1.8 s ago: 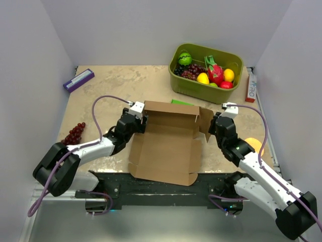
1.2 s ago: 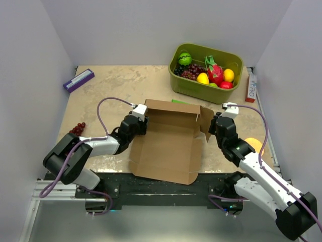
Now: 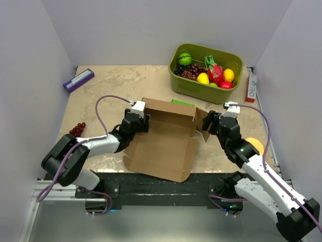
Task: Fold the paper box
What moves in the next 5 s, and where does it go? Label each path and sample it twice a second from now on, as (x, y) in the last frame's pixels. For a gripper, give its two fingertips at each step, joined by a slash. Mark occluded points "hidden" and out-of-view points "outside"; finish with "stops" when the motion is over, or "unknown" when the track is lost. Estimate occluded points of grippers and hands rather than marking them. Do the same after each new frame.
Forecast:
robot's left gripper: (135, 117)/(147, 120) (133, 119)/(148, 124) (129, 101)/(141, 103) (133, 101)/(143, 103) (138, 103)/(144, 105) (138, 104)/(144, 106) (137, 104)/(145, 106) (139, 98)/(148, 99) (140, 105)/(147, 107) (132, 104)/(142, 105) (134, 100)/(141, 100)
robot's right gripper: (204, 119)/(218, 121) (199, 116)/(216, 119) (193, 112)/(210, 115) (193, 110)/(209, 113) (194, 109)/(210, 113) (190, 111)/(204, 116) (187, 111)/(199, 117) (185, 108)/(194, 114) (182, 105)/(186, 108) (178, 103)/(180, 105) (179, 106)/(189, 110)

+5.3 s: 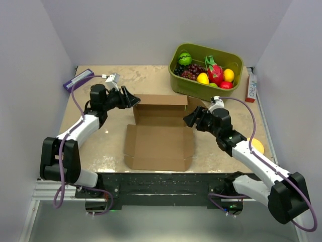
robot's right gripper: (184, 118)/(195, 121) (185, 122)/(195, 124) (185, 119)/(191, 120) (179, 119)/(184, 119) (173, 117)/(179, 118) (173, 122)/(183, 122) (185, 139)/(187, 139) (188, 144)/(190, 145) (188, 127)/(203, 130) (199, 119)/(212, 121) (200, 119)/(201, 119)

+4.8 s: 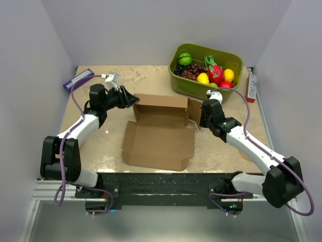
robot's right gripper: (203, 119)/(204, 119) (194, 119)/(195, 119) (181, 122)/(183, 122) (193, 106)/(208, 109) (205, 117)/(215, 118) (186, 119)/(198, 117) (183, 115)/(195, 110) (179, 113)/(188, 109) (180, 109)/(186, 107) (180, 107)/(185, 106) (183, 106)/(186, 106)

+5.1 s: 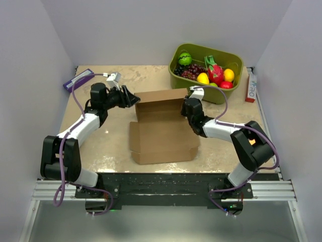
brown cardboard box: (164, 127) (159, 117) (157, 118) (158, 126) (158, 132) (158, 131) (158, 127) (156, 123) (154, 119) (154, 116) (154, 116)
robot's left gripper: (134, 98)/(140, 98) (135, 99)/(140, 99) (128, 99)/(138, 101) (128, 96)/(141, 102) (128, 106)/(137, 109) (134, 107)/(135, 107) (134, 105)/(135, 105) (134, 104)/(135, 105) (133, 104)/(142, 107) (127, 101)/(141, 105) (118, 96)/(131, 98)
robot's right gripper: (184, 105)/(186, 105) (186, 103)/(188, 104) (186, 105)/(188, 106) (185, 111)/(186, 111) (184, 113)/(185, 113) (185, 112)/(186, 112) (186, 109)/(187, 109) (187, 109)/(189, 110) (184, 111)/(195, 113) (185, 108)/(201, 109) (171, 96)/(187, 92)

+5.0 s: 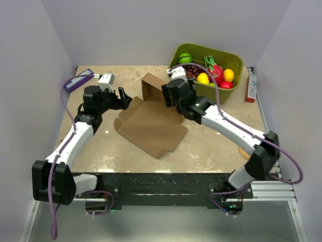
brown cardboard box: (154, 116) (154, 116) (154, 115) (147, 106) (146, 106) (152, 111) (152, 111) (151, 113) (156, 114) (160, 112) (163, 110)
robot's left gripper: (118, 96)/(131, 98) (114, 93)/(128, 95) (114, 93)/(128, 95) (112, 87)/(126, 89) (104, 76)/(121, 80) (111, 93)/(126, 98) (123, 97)/(135, 102) (131, 97)/(131, 97) (138, 92)/(138, 92) (141, 74)/(146, 83) (96, 62)/(114, 74)
robot's right gripper: (171, 96)/(187, 92) (163, 99)/(174, 92) (168, 91)/(172, 88) (175, 86)/(175, 85) (179, 114)/(179, 114) (177, 126)/(177, 126) (176, 127)/(176, 127) (170, 123)/(180, 127) (172, 110)/(189, 113) (179, 113)/(195, 115) (179, 112)/(196, 114)

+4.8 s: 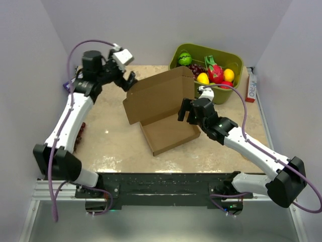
bunch of red grapes: (72, 139) (72, 139) (72, 139) (72, 139) (72, 139) (71, 103) (104, 84) (161, 101) (159, 117) (155, 133) (157, 136)
robot's left gripper: (125, 65)/(137, 79) (61, 88)/(81, 83) (59, 121)/(78, 116) (65, 130)/(82, 127) (76, 131)/(78, 131) (68, 94)/(71, 93) (97, 59)/(100, 59) (171, 88)/(174, 90) (165, 114)/(167, 116) (160, 127)/(162, 128) (171, 127)/(173, 128)
robot's right gripper: (179, 112)/(196, 114) (176, 112)/(193, 113) (177, 106)/(194, 106) (182, 102)/(200, 103) (189, 100)/(207, 101) (192, 101)/(212, 102) (199, 100)/(219, 102) (210, 96)/(231, 100) (211, 102)/(232, 107) (209, 103)/(229, 108) (208, 104)/(229, 109)

